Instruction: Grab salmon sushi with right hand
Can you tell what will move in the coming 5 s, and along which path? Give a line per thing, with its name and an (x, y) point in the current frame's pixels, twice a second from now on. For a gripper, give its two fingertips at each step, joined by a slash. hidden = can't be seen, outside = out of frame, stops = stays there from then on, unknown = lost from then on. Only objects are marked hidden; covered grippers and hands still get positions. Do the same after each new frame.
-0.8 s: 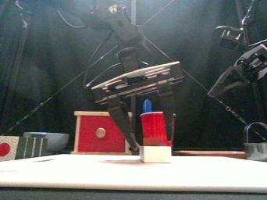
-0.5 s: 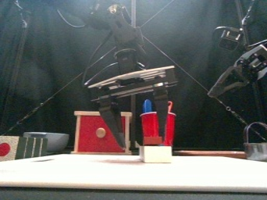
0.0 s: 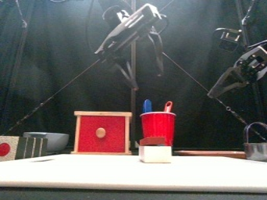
left gripper: (136, 90)/(161, 76) (150, 65)/(151, 42) (116, 57)/(110, 40) (93, 64)/(86, 49) (89, 67)/(82, 52) (88, 69)/(82, 54) (88, 71)/(82, 56) (88, 74)/(83, 60) (87, 77)/(84, 65) (87, 82)/(84, 70) (86, 84)/(84, 72)
right gripper: (208, 94)/(211, 97) (207, 96)/(210, 98) (199, 81)/(203, 84) (192, 62)/(195, 65) (187, 57)/(190, 60) (182, 56)/(185, 59) (174, 56)/(176, 59) (166, 64)/(177, 84) (158, 74)/(178, 107) (146, 99)/(175, 123) (133, 127)/(168, 140)

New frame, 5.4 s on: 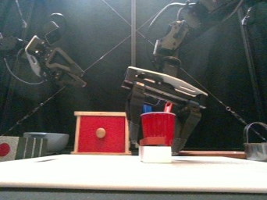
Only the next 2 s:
left gripper: (86, 85)/(84, 73) (84, 85)/(82, 74) (83, 86)/(81, 74) (81, 86)/(79, 75) (80, 88)/(78, 77)
right gripper: (133, 146)/(174, 154) (133, 149)/(174, 156) (132, 153)/(174, 158) (134, 155)/(172, 158) (138, 156)/(169, 158)

